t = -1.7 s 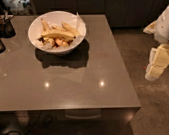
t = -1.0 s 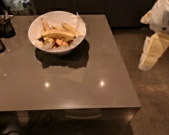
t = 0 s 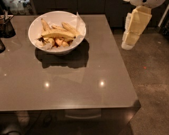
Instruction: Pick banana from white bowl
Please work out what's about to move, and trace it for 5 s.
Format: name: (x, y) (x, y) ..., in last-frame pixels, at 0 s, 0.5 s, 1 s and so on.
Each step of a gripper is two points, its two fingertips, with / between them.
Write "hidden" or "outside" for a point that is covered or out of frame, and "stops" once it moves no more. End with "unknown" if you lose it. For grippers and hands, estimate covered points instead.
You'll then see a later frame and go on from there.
robot gripper: (127, 48)/(126, 38) (114, 38)/(113, 28) (104, 33)/(103, 24) (95, 31)/(95, 22) (91, 29)/(91, 21) (84, 28)/(84, 20) (78, 30)/(77, 21) (72, 32)/(72, 23) (68, 31)/(68, 24) (66, 32)/(66, 25) (63, 34)/(64, 26)

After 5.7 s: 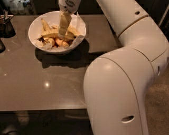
large spotted yellow banana: (58, 34) (58, 34) (58, 34) (58, 34) (58, 34) (59, 35) (59, 35) (59, 31) (59, 27) (59, 24) (58, 22)
small dark-stemmed banana: (62, 38) (62, 38) (62, 38) (62, 38) (62, 38) (64, 37) (66, 37) (66, 37) (66, 36) stops
robot gripper: (61, 36)/(62, 28) (60, 38)/(61, 29) (60, 39)/(60, 30) (59, 39)/(60, 31) (59, 40)/(60, 32) (58, 39)/(59, 32) (59, 37)/(59, 32) (59, 33)/(60, 28) (59, 29)/(60, 24) (59, 26)/(59, 21) (58, 25)/(59, 20)

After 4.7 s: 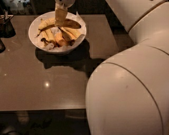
large spotted yellow banana: (58, 23) (57, 21) (54, 16) (53, 16) (53, 14) (52, 11) (51, 9) (51, 12) (52, 14) (55, 19) (57, 22)
small dark-stemmed banana: (66, 36) (65, 35) (64, 33) (64, 33) (64, 32) (63, 31) (63, 30) (63, 32) (64, 34) (62, 37) (60, 41)
robot gripper: (58, 26)/(59, 21) (57, 23)/(57, 18) (53, 19)/(54, 14) (53, 20)/(54, 14) (52, 17)/(53, 12) (52, 14)/(52, 9) (51, 13)/(52, 8) (51, 16)/(52, 10) (52, 18)/(53, 12) (54, 22)/(55, 17) (56, 25)/(57, 20)

